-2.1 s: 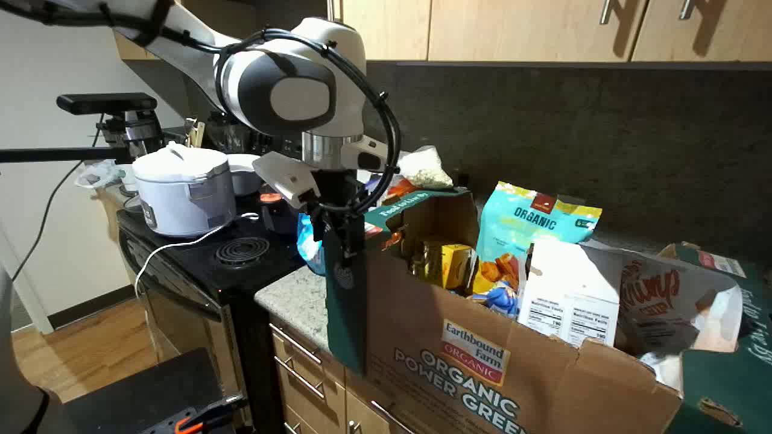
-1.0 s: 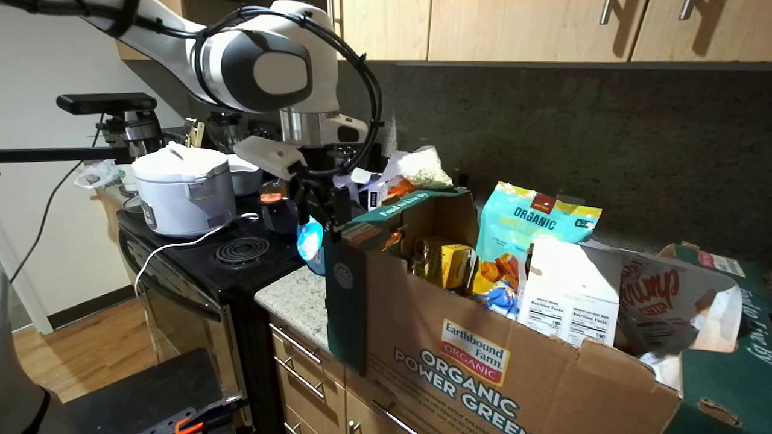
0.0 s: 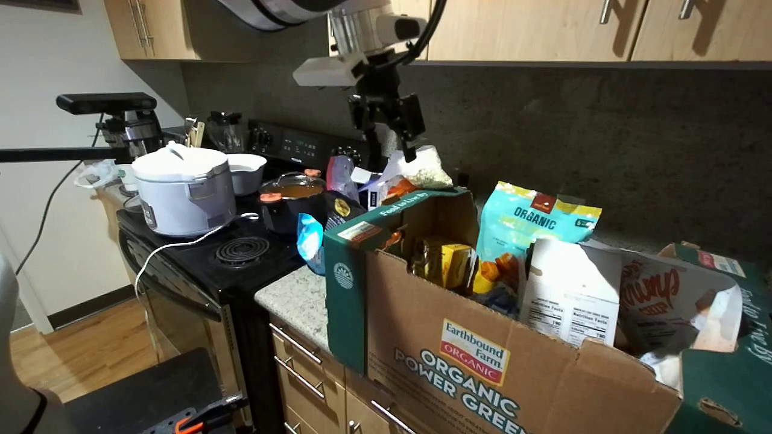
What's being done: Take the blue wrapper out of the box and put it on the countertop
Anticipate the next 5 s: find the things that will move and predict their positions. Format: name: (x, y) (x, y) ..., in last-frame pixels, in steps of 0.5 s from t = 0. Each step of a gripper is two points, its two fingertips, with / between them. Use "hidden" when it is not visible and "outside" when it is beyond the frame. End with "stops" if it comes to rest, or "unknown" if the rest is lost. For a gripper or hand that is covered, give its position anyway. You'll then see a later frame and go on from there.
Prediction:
gripper: (412, 160)/(378, 153) (461, 155)/(424, 147) (481, 175)/(450, 163) (483, 186)/(455, 171) (479, 195)/(451, 179) (475, 223)/(449, 204) (493, 255)/(464, 233) (500, 281)/(471, 259) (506, 304)/(478, 280) (510, 311)/(494, 296) (511, 288)/(510, 286)

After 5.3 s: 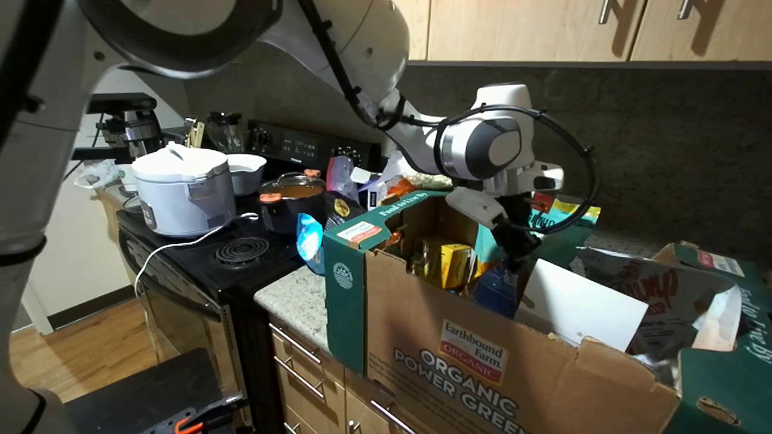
blue snack wrapper: (497, 293) (502, 260) (509, 215) (480, 197) (460, 186) (456, 184) (437, 178) (394, 172) (357, 175) (336, 182) (326, 182)
gripper: (515, 268)/(514, 268) (521, 232)/(520, 232) (522, 187)/(521, 187) (498, 157)/(496, 157) (475, 154)/(473, 153) (475, 154)/(473, 154) (451, 142)/(450, 141) (402, 130)/(400, 130) (357, 153)/(356, 153) (338, 160)/(337, 160) (334, 157)/(333, 157)

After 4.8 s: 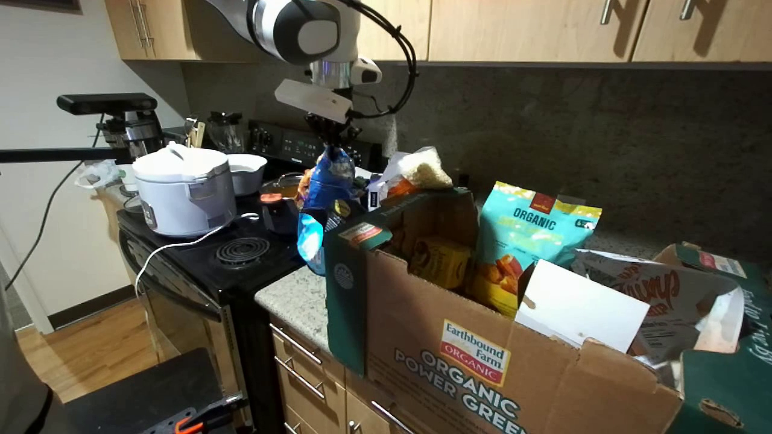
blue snack wrapper: (327, 181) (318, 186) (292, 198) (270, 212) (255, 224) (270, 242) (285, 258) (290, 263) (294, 265) (297, 268) (300, 271)
gripper: (335, 157)/(334, 157) (328, 162)/(327, 161) (303, 175)/(302, 175) (283, 191)/(282, 190) (269, 201)/(269, 200) (285, 218)/(284, 218) (298, 234)/(297, 234) (302, 240)/(301, 239) (303, 242)/(302, 242) (305, 245)/(304, 244) (314, 245)/(302, 238)

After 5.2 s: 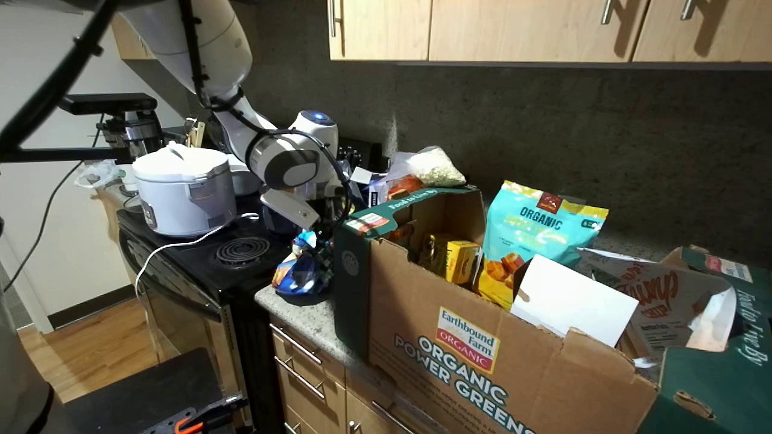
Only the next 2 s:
gripper: (319, 245)/(301, 234) (321, 219)/(299, 207) (313, 184)/(287, 173) (301, 166)/(272, 154) (296, 158)/(267, 147)

